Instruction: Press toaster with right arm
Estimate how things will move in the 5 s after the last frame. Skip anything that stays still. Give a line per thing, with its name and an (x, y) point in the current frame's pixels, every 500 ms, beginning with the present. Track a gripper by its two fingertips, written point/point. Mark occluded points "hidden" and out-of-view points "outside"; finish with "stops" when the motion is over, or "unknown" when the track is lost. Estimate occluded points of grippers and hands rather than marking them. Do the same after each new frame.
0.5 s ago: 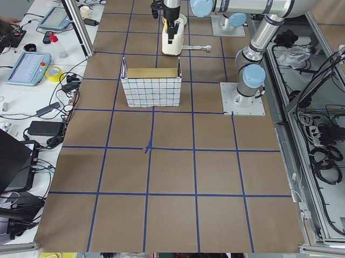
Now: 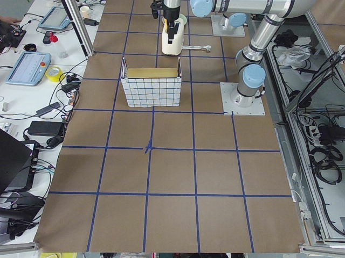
right gripper: outside outside (172, 12)/(172, 12) (172, 15)/(172, 15) (172, 20)/(172, 20) (172, 23)/(172, 23) (172, 26)/(172, 26) (172, 29)/(172, 29) (172, 28)/(172, 28) (172, 25)/(172, 25) (172, 19)/(172, 19)

